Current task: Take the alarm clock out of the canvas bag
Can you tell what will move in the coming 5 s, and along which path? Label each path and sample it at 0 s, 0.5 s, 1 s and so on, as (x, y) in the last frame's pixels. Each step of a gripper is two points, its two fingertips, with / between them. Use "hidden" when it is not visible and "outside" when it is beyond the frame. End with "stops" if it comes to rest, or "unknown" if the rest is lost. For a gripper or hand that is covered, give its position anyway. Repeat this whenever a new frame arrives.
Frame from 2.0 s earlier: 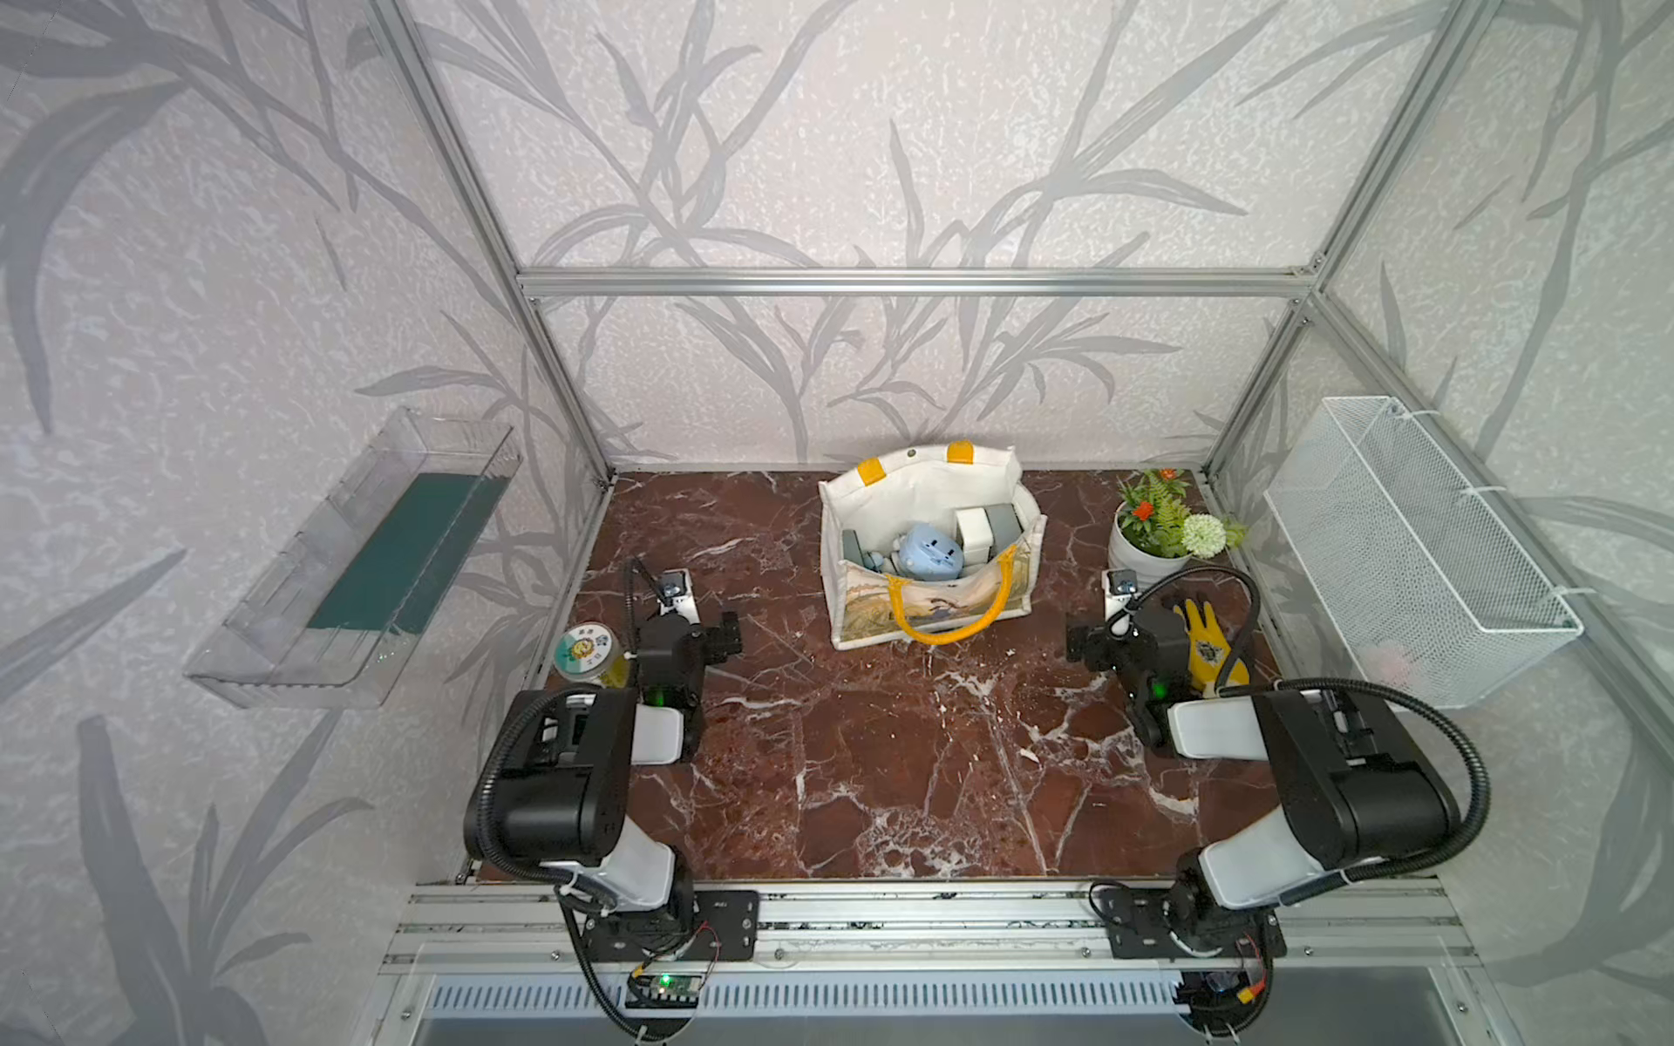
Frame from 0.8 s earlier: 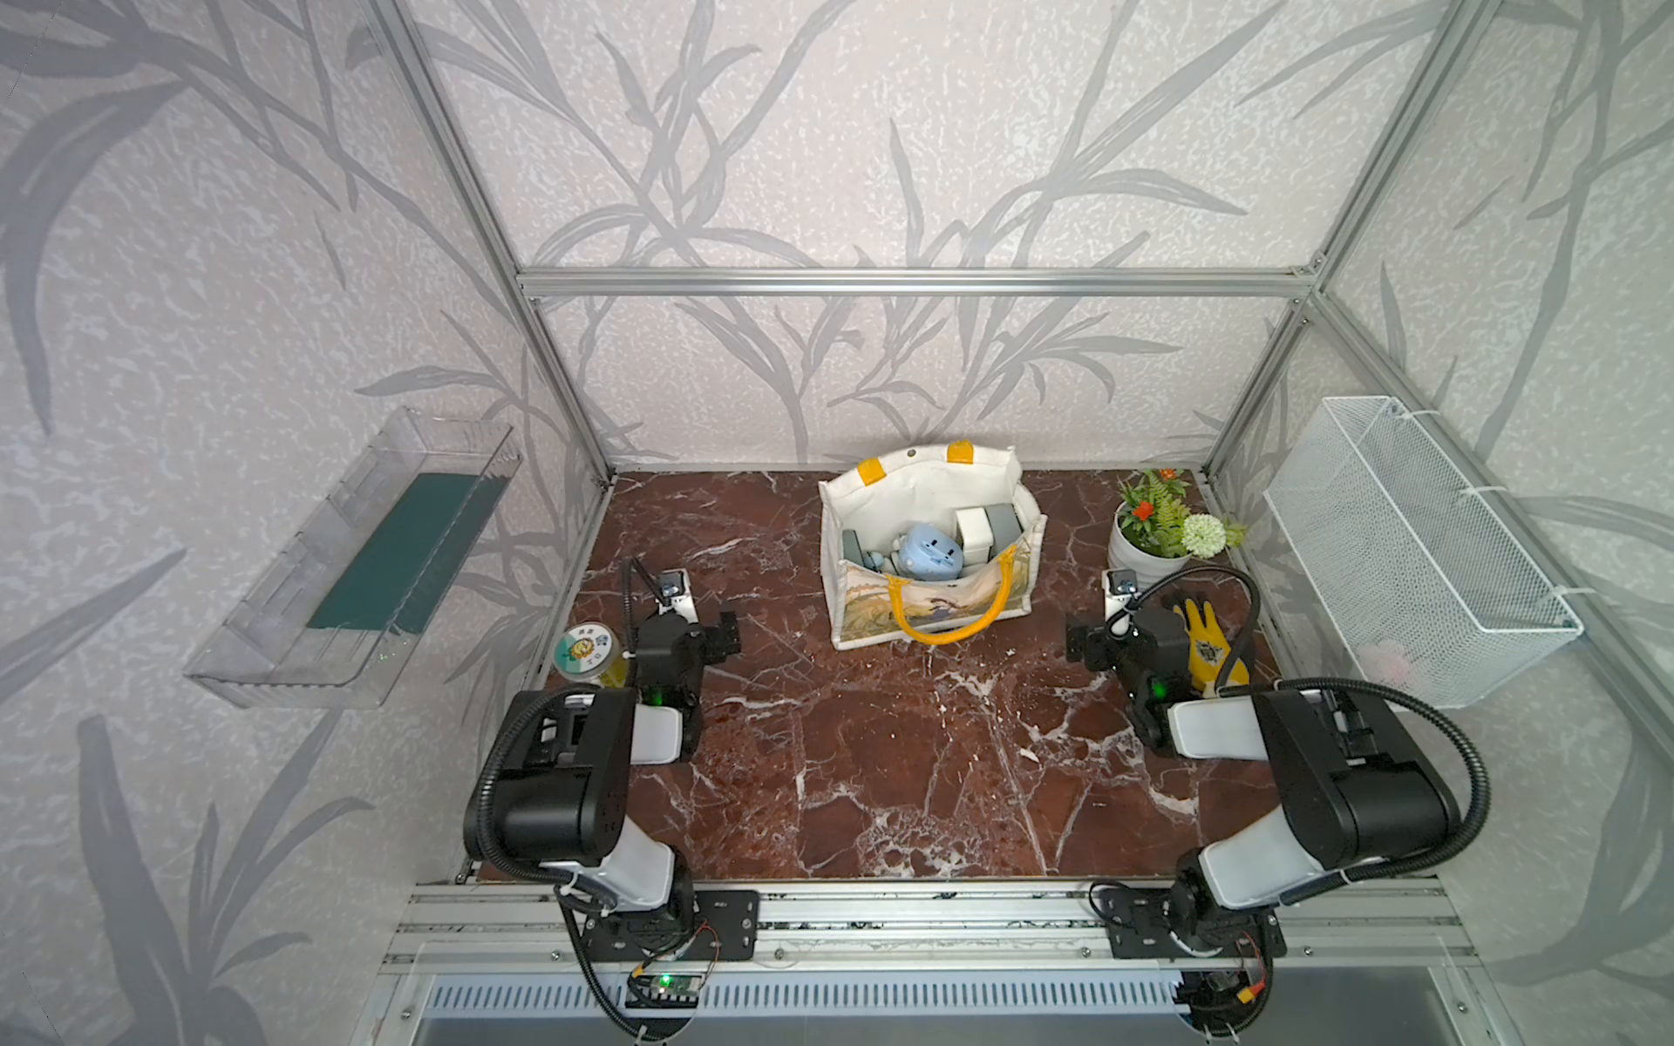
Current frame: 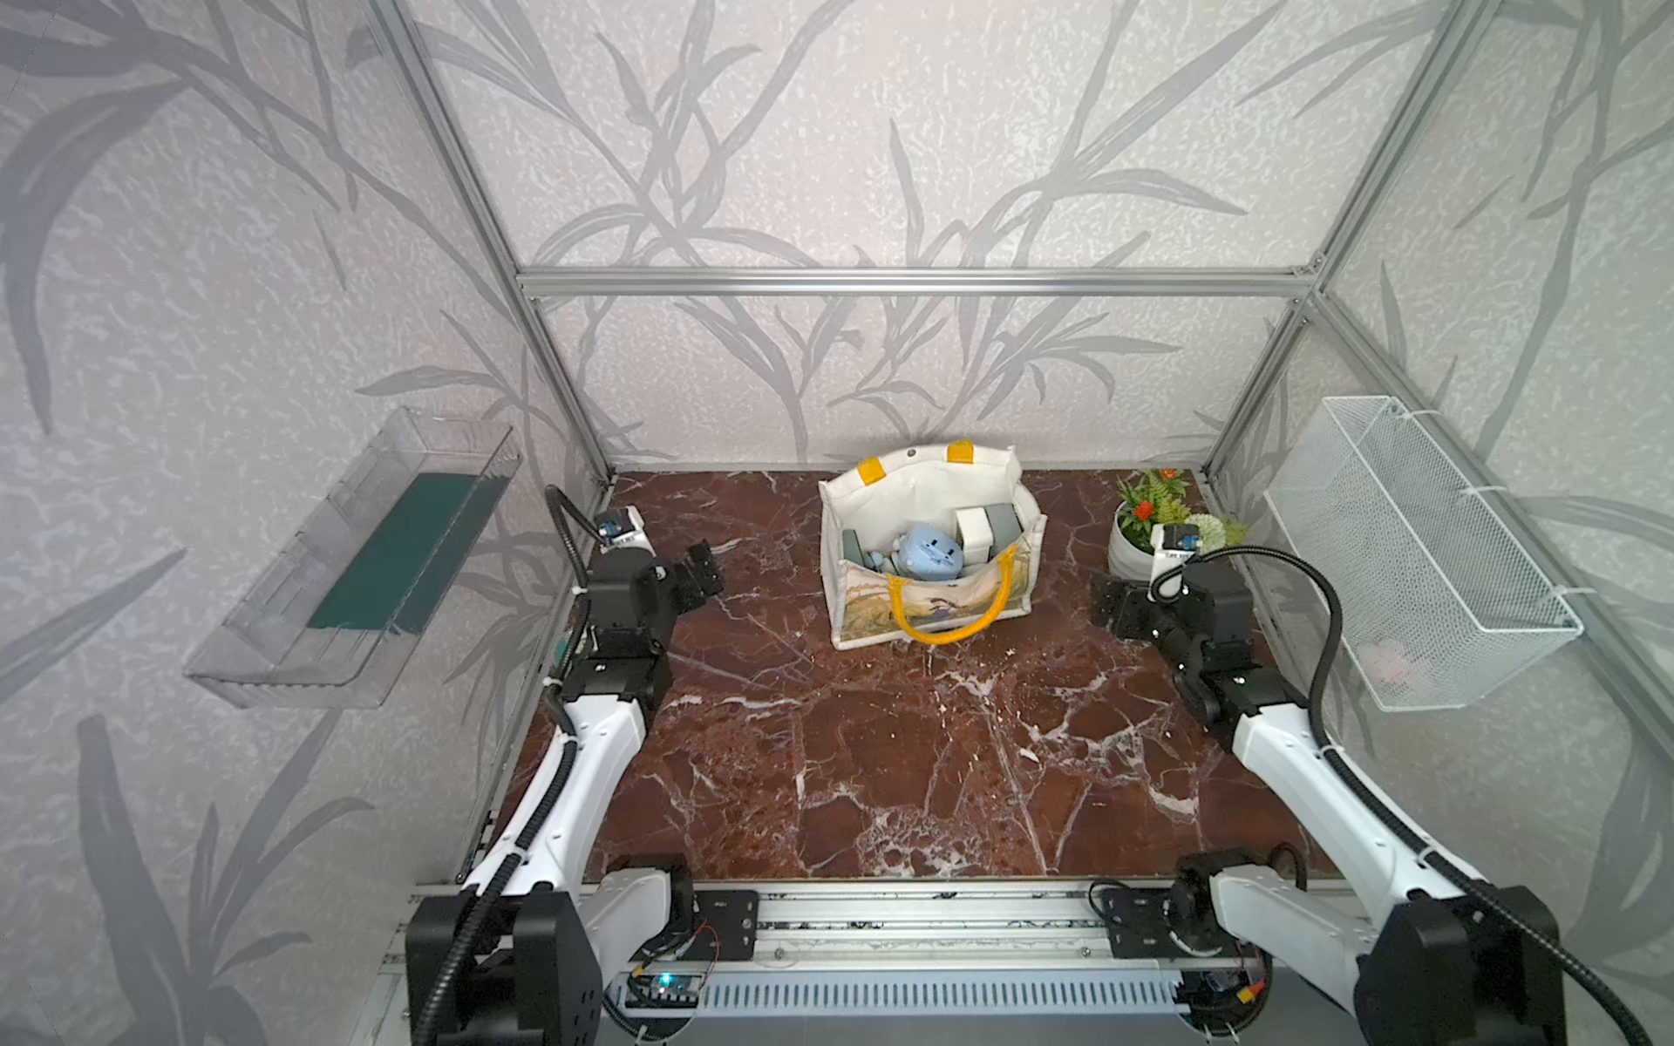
canvas bag with yellow handles: (931, 547) (931, 547) (931, 547) (931, 547) (931, 547) (922, 550) (911, 554) (886, 564) (877, 572) (884, 578) (896, 585)
light blue alarm clock: (926, 552) (926, 552) (926, 552) (926, 552) (926, 552) (919, 557) (911, 564) (891, 577) (884, 585) (889, 593) (894, 598)
robot's left gripper: (641, 567)/(704, 543) (698, 500)/(766, 497) (761, 442)/(819, 450) (831, 465)/(871, 479) (851, 488)/(857, 490) (849, 494)/(850, 495) (829, 505)/(830, 505) (803, 522)/(805, 522) (794, 534)/(795, 535) (816, 544)/(817, 544) (828, 561)/(829, 561)
robot's right gripper: (1098, 574)/(1156, 578) (1054, 568)/(1097, 574) (1002, 569)/(1043, 567) (993, 577)/(1034, 574) (994, 584)/(1036, 580) (988, 570)/(1030, 565) (950, 555)/(995, 546) (901, 584)/(942, 570) (901, 613)/(941, 600) (907, 632)/(947, 621) (918, 628)/(964, 616)

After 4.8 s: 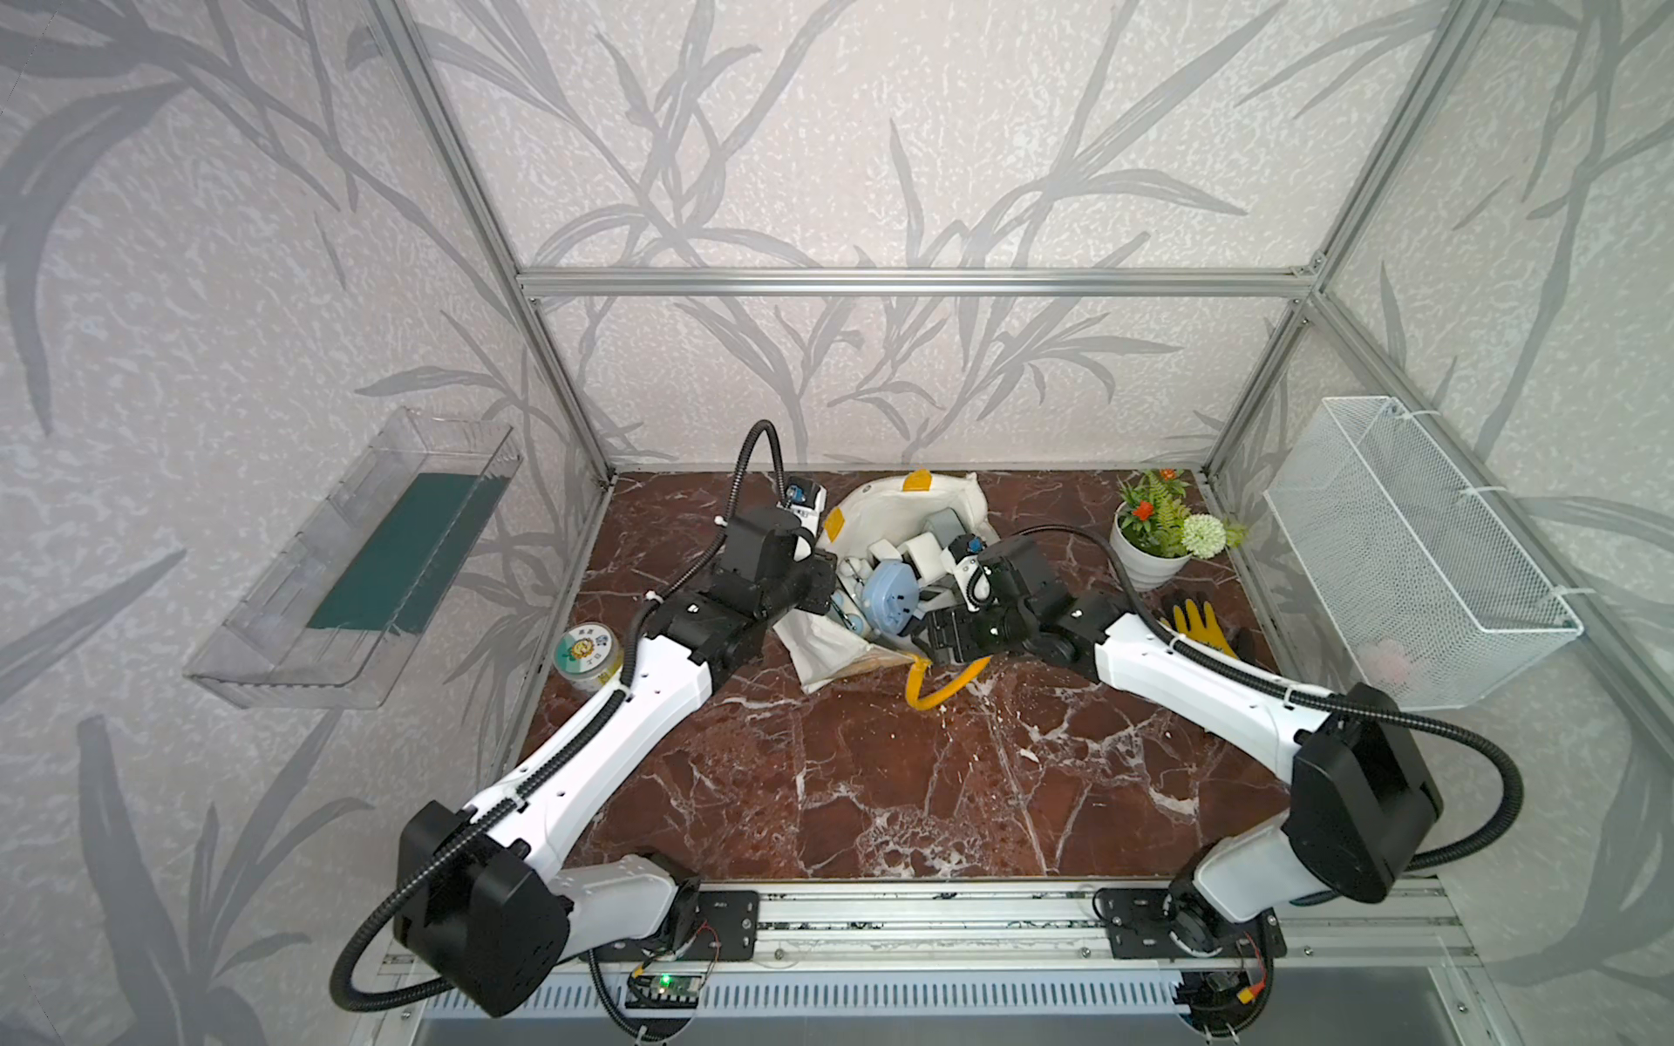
canvas bag with yellow handles: (892, 583) (902, 588) (915, 593) (924, 597) stops
light blue alarm clock: (892, 596) (897, 601) (903, 606) (909, 611) (914, 616) (919, 621) (924, 629) (933, 637) (944, 642) (950, 639) (958, 621)
robot's left gripper: (821, 553)/(822, 553) (840, 569)/(841, 569) (858, 584)/(859, 585) (871, 594)/(872, 595) (884, 602)/(885, 603) (890, 607)/(891, 608) (890, 607)/(891, 608) (890, 607)/(891, 608) (889, 607)/(890, 607) (884, 604)/(885, 605) (872, 599)/(874, 600)
robot's right gripper: (915, 632)/(959, 620) (919, 616)/(964, 616) (906, 611)/(946, 623) (900, 593)/(941, 611) (896, 591)/(940, 612) (886, 591)/(931, 612) (897, 598)/(928, 612) (916, 611)/(944, 623) (928, 614)/(955, 626) (935, 614)/(960, 626) (938, 600)/(962, 612)

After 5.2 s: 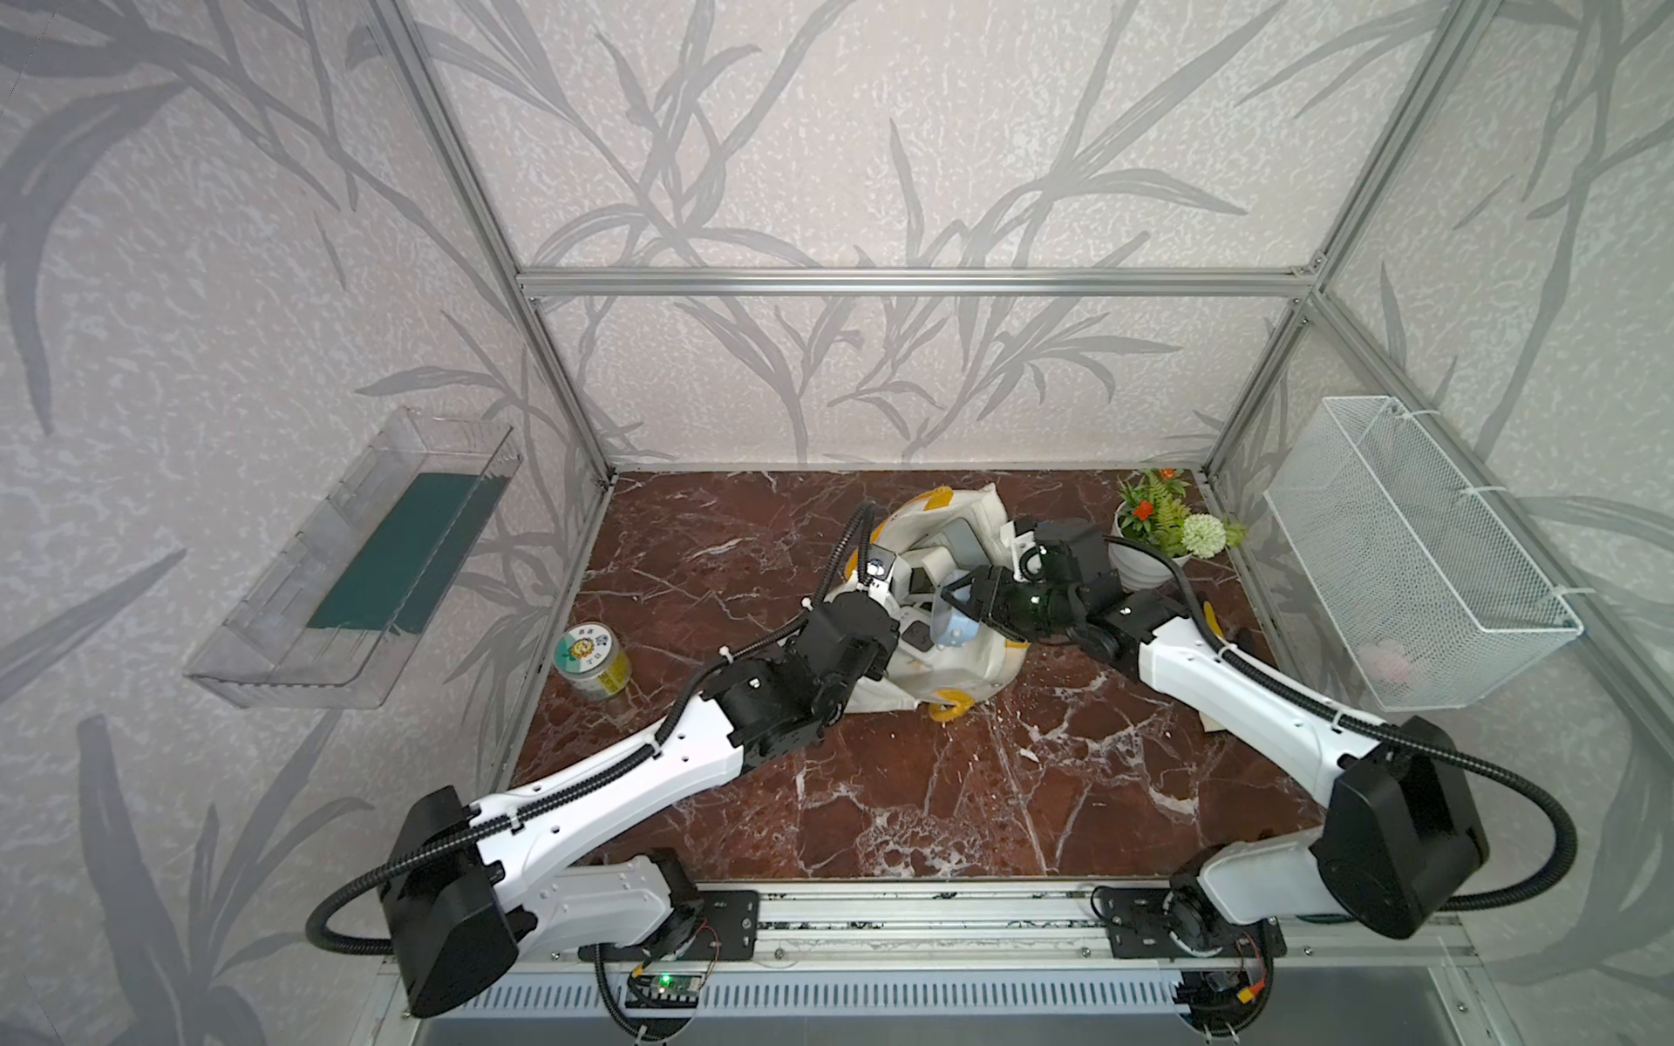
light blue alarm clock: (963, 612) (1004, 570) (1056, 563) (1068, 605) (1062, 635) (1057, 643) (1059, 649) (1067, 661) (1070, 669) (1070, 672) hidden
robot's right gripper: (946, 591)/(969, 603) (1006, 552)/(1021, 569) (1067, 536)/(1074, 556) (1091, 578)/(1098, 601) (1069, 610)/(1077, 634) (1060, 621)/(1069, 644) (1060, 625)/(1071, 653) (1067, 646)/(1090, 686) (1071, 656)/(1095, 697) (1059, 623)/(1087, 652) (957, 635)/(995, 625)

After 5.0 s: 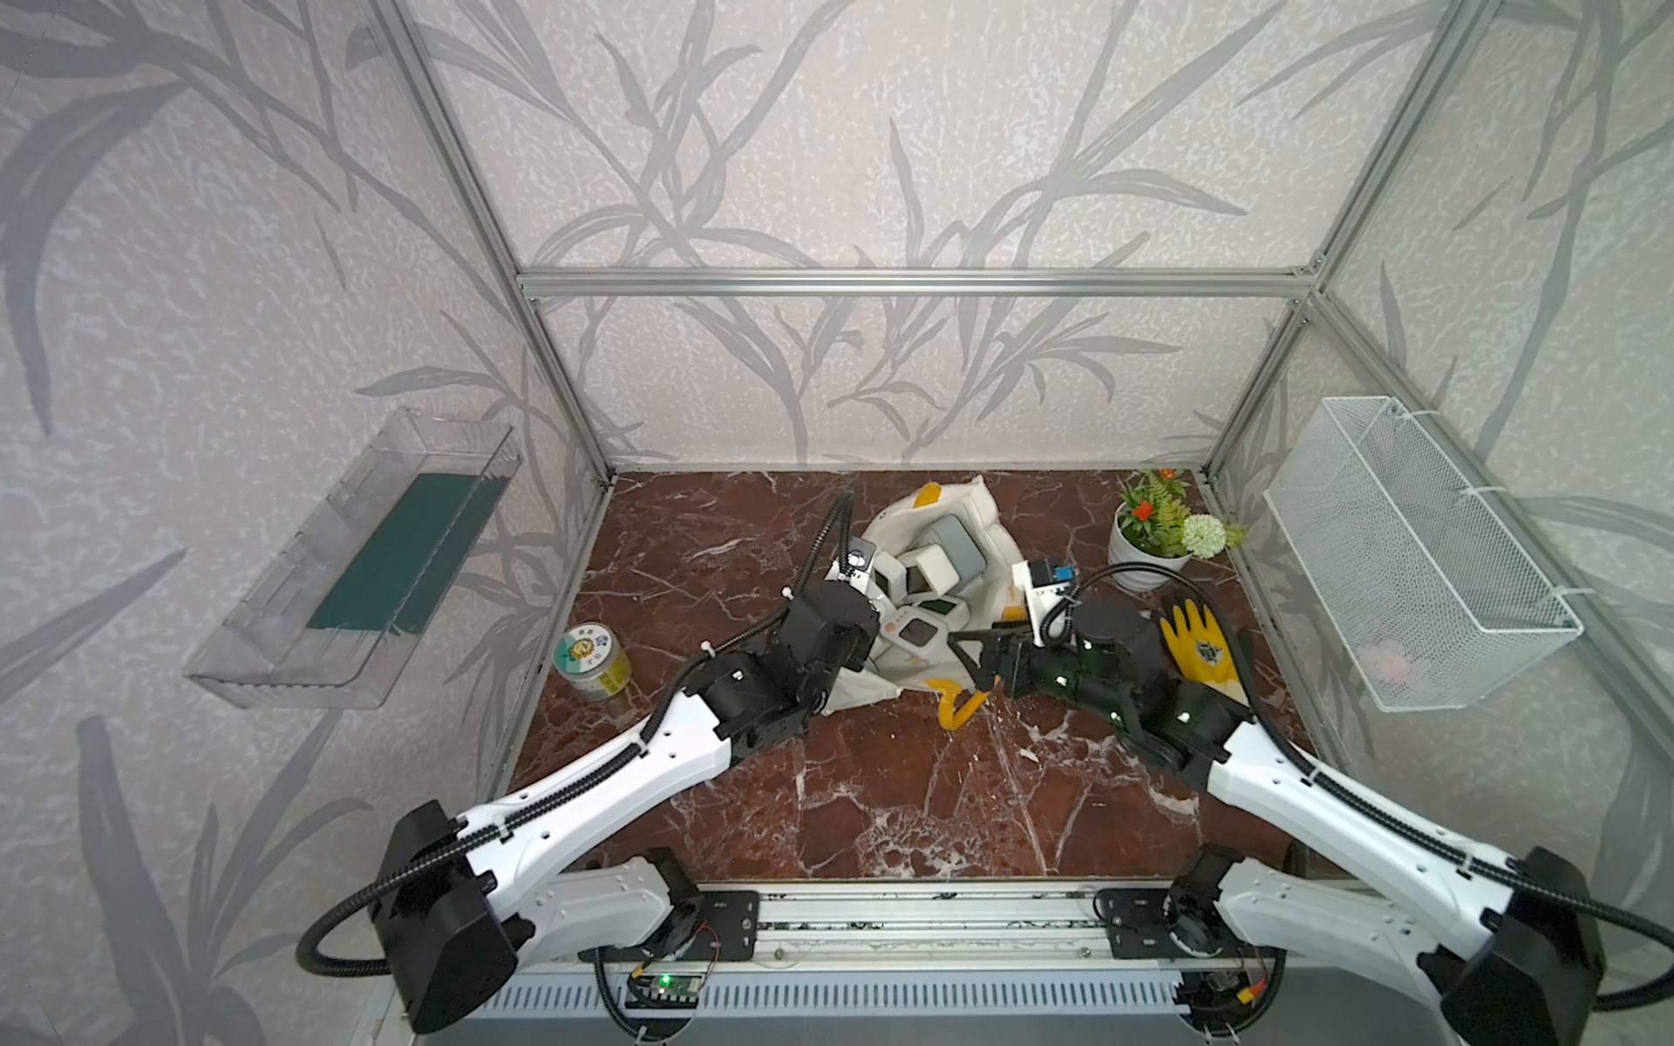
canvas bag with yellow handles: (926, 599) (926, 607) (921, 635) stops
white clock with orange button: (918, 633) (913, 641) (910, 656) (904, 663) (900, 668) hidden hidden hidden (902, 662) (911, 649) (948, 610)
robot's right gripper: (957, 635)/(994, 625) (893, 690)/(933, 671) (861, 707)/(902, 687) (888, 679)/(936, 660) (881, 668)/(930, 643) (881, 686)/(925, 659) (878, 680)/(916, 656) (884, 684)/(919, 663) (894, 687)/(930, 666) (903, 675)/(940, 652) (940, 639)/(978, 615)

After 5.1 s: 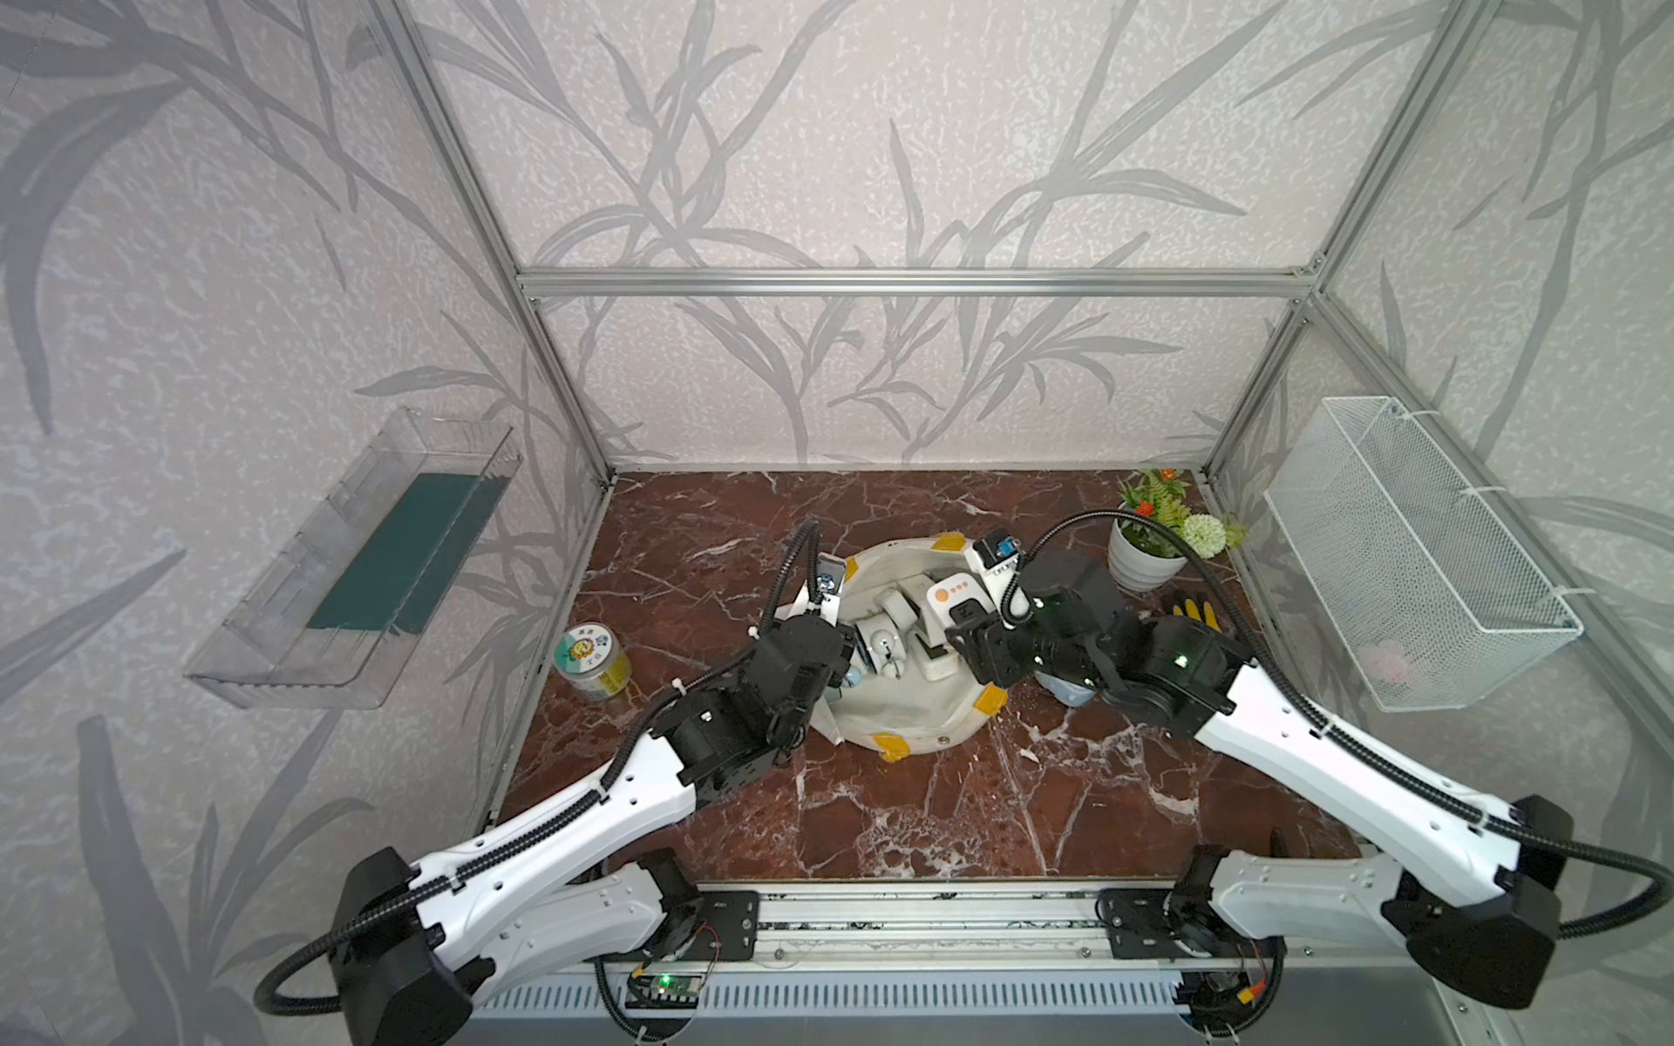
white clock with orange button: (957, 601) (1033, 554) (1055, 565) (1053, 585) (1041, 603) stops
robot's right gripper: (952, 629)/(992, 605) (1025, 574)/(1070, 557) (1055, 580)/(1101, 571) (1037, 582)/(1079, 576) (1021, 602)/(1060, 599) (1013, 609)/(1050, 606) (1011, 608)/(1049, 605) (1007, 618)/(1057, 614) (1023, 581)/(1080, 582) (1027, 589)/(1086, 585) (961, 638)/(1015, 616)

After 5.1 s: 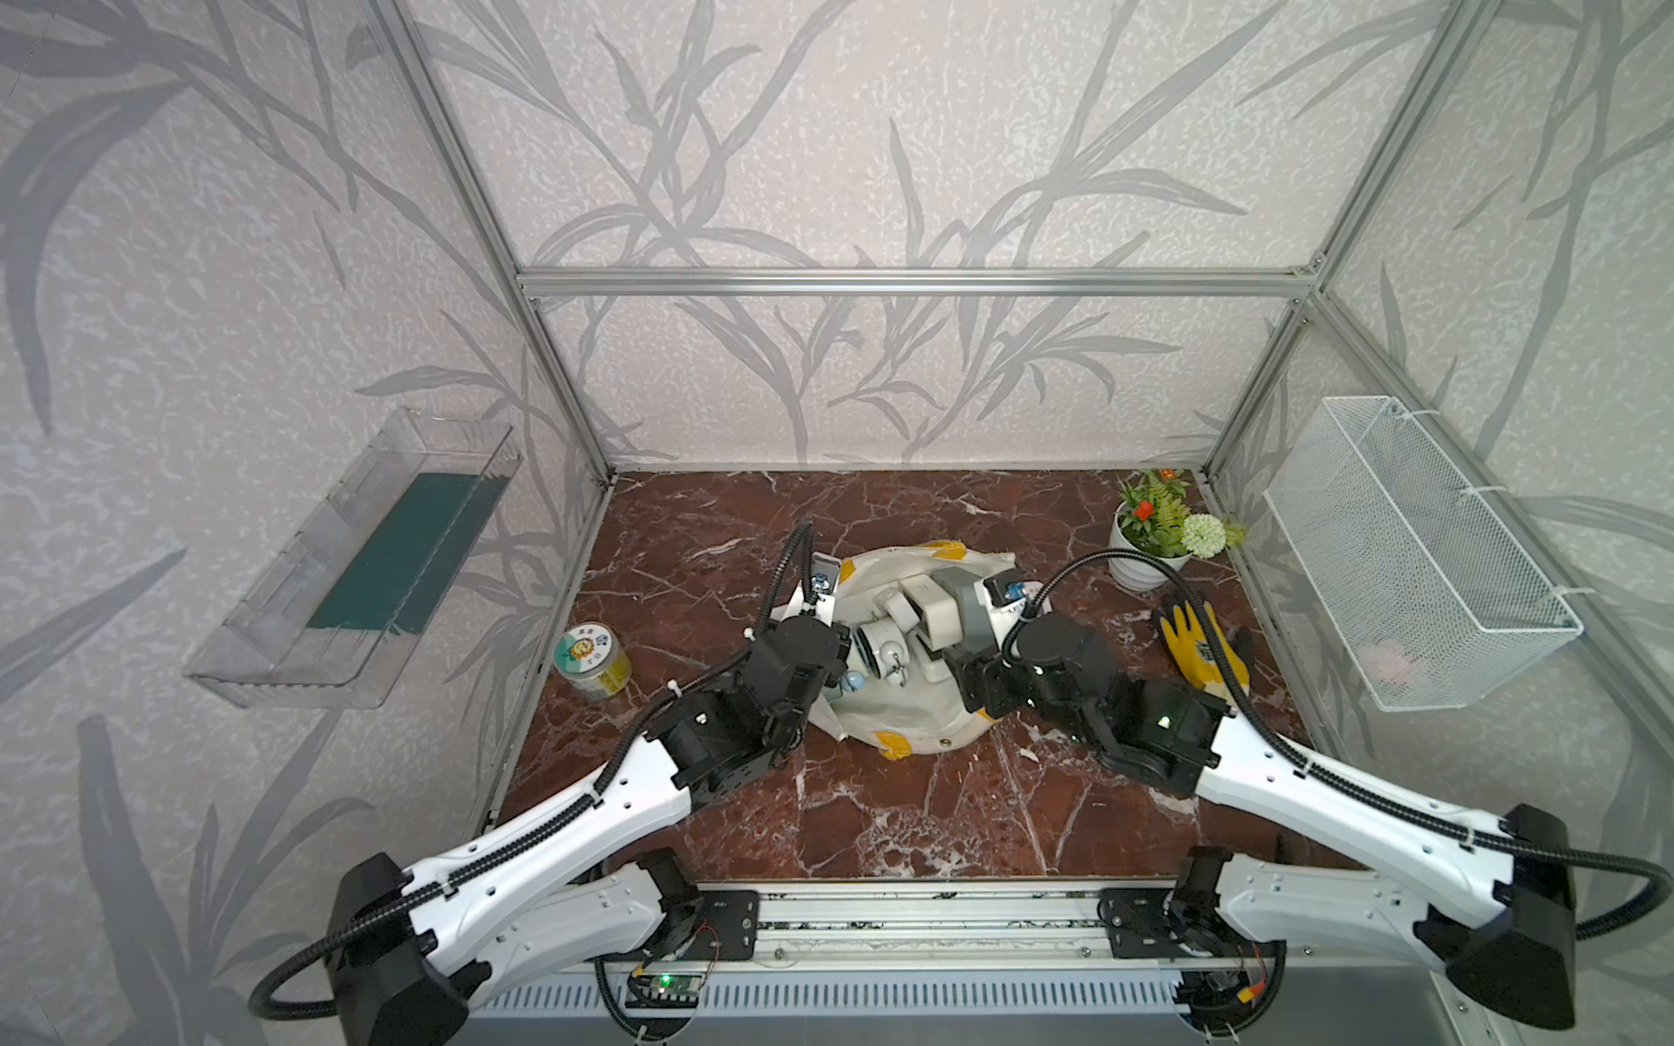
white round twin-bell alarm clock: (882, 649) (882, 649) (882, 649) (882, 649) (882, 649) (882, 649) (883, 650) (886, 651) (890, 649) (897, 635) (908, 612)
robot's right gripper: (948, 650)/(1000, 625) (915, 676)/(964, 649) (892, 673)/(941, 645) (879, 667)/(919, 643) (887, 680)/(916, 664) (891, 687)/(912, 675) (900, 672)/(903, 670) (910, 669)/(910, 668) (916, 658)/(916, 658) (924, 641)/(924, 640) (941, 619)/(941, 619)

